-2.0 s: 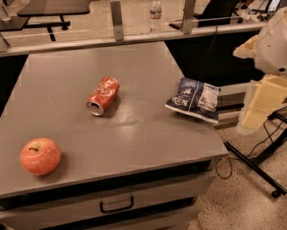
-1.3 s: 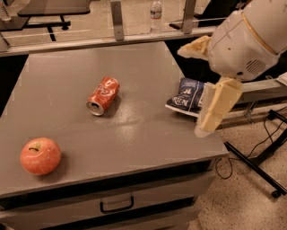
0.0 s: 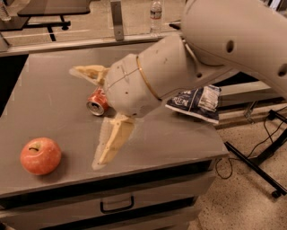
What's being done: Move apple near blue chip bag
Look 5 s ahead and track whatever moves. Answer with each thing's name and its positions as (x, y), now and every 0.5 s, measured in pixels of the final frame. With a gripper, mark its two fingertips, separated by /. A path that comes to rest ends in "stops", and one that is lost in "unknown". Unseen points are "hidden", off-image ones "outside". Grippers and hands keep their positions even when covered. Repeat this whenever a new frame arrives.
robot gripper: (71, 71)/(96, 168) (63, 72)/(92, 167) (55, 73)/(88, 164) (37, 74)/(83, 155) (27, 79)/(78, 154) (23, 89)/(77, 159) (26, 107)/(79, 171) (24, 119)/(76, 179) (22, 129)/(67, 183) (22, 135)/(56, 177) (23, 140)/(45, 172)

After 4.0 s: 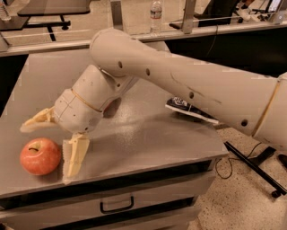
red apple: (40, 156) (39, 156) (38, 156) (47, 138) (58, 119) (72, 105) (90, 94) (108, 82) (121, 75) (123, 75) (135, 76)
robot gripper: (22, 129)/(67, 183) (22, 135)/(56, 177) (23, 140)/(45, 172) (32, 121)/(54, 155) (42, 102)/(66, 136) (56, 88)/(80, 122) (75, 77)/(96, 112) (96, 65)/(113, 100) (113, 57)/(124, 91) (115, 58)/(126, 91) (127, 60)/(136, 91)

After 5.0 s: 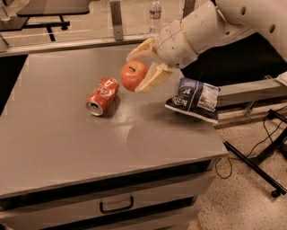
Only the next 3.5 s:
red apple: (135, 76) (146, 83) (152, 86) (156, 87) (159, 88) (161, 89) (164, 91) (164, 91)
robot gripper: (127, 60)/(136, 91) (140, 68)/(147, 96) (147, 72)/(152, 98) (151, 73)/(156, 99) (154, 70)/(159, 100) (158, 60)/(164, 102) (164, 40)/(172, 104) (178, 40)/(187, 108)

